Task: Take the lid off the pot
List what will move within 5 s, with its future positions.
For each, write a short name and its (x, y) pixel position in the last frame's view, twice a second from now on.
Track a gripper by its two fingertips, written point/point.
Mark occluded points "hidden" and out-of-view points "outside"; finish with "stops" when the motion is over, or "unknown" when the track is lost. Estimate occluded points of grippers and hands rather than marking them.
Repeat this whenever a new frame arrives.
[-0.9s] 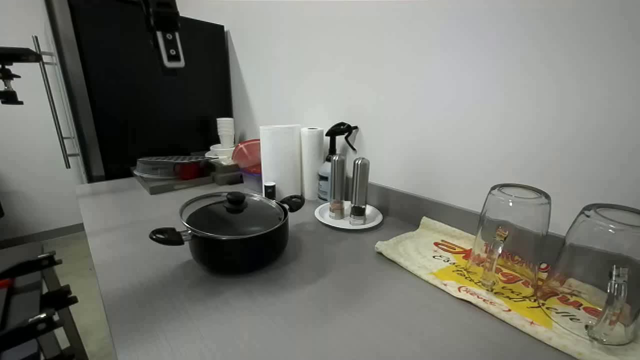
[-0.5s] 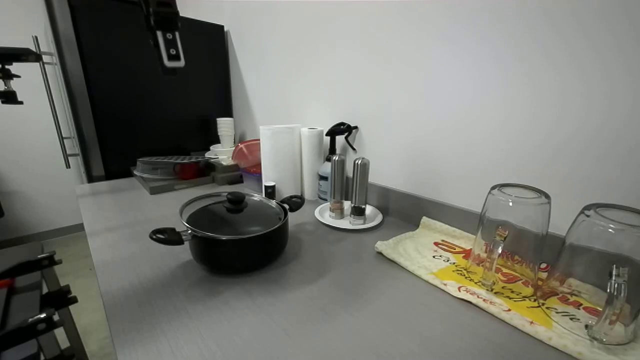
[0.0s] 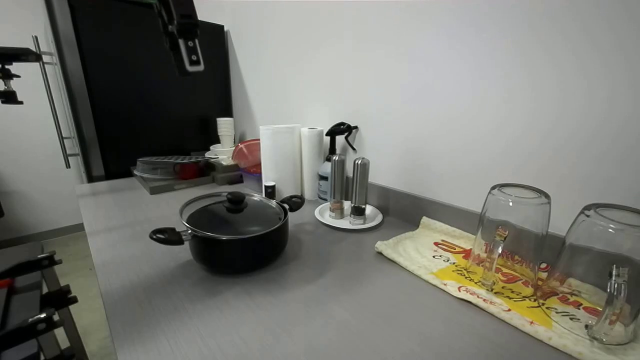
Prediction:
glass pot lid with black knob: (234, 214) (234, 214) (234, 214) (234, 214) (234, 214) (234, 214) (234, 214) (234, 214) (234, 214) (232, 207) (221, 186)
gripper: (197, 70)/(188, 77) (227, 102)/(215, 97) (237, 137)/(226, 128) (237, 160)/(228, 150) (239, 176)/(232, 165) (247, 189)/(241, 179) (246, 202)/(240, 192) (240, 203)/(234, 193) (238, 205)/(235, 199) (238, 202)/(234, 197) (233, 170)/(228, 167)

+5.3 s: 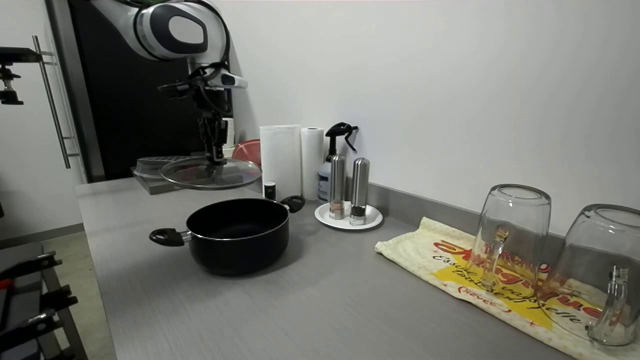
glass pot lid with black knob: (211, 172) (193, 173) (174, 174) (169, 181) (172, 189) (177, 197) (181, 203) (183, 206) stops
gripper: (220, 161)/(214, 158) (185, 158)/(175, 157) (174, 161)/(163, 161) (176, 168)/(166, 169) (179, 182)/(170, 182) (184, 190)/(177, 190) (185, 194)/(180, 193) (186, 197)/(182, 196) stops

